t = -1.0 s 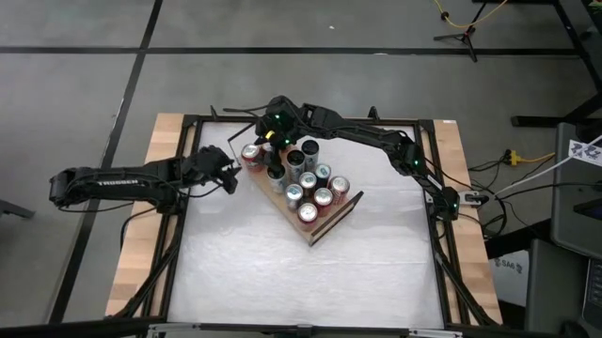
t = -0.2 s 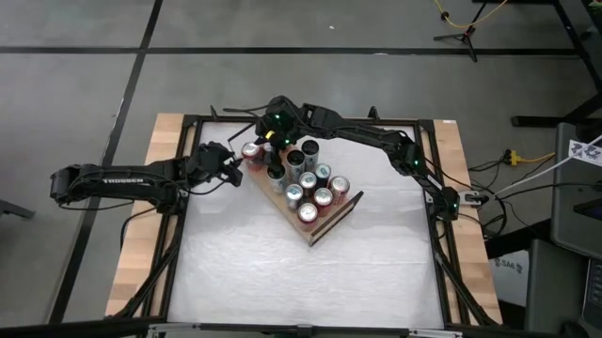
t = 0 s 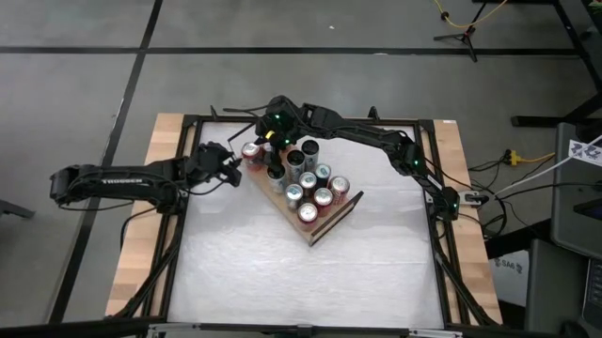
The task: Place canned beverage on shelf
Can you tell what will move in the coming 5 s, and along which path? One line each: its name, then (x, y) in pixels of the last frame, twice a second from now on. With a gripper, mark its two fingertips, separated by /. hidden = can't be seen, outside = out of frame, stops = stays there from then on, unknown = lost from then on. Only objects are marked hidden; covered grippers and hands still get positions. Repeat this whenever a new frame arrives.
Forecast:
robot's left gripper: (235, 154)/(242, 160) (232, 146)/(237, 154) (204, 134)/(209, 145) (183, 151)/(184, 163) (227, 171)/(226, 182) (238, 176)/(238, 187) (240, 175)/(240, 186) (239, 173)/(240, 183) (239, 173)/(240, 183) (240, 182)/(240, 193) (240, 186)/(238, 197)
robot's right gripper: (253, 161)/(256, 145) (267, 148)/(268, 129) (331, 142)/(330, 118) (359, 178)/(354, 153) (383, 185)/(380, 164) (388, 190)/(385, 169) (378, 196)/(376, 177) (372, 189)/(375, 172) stops

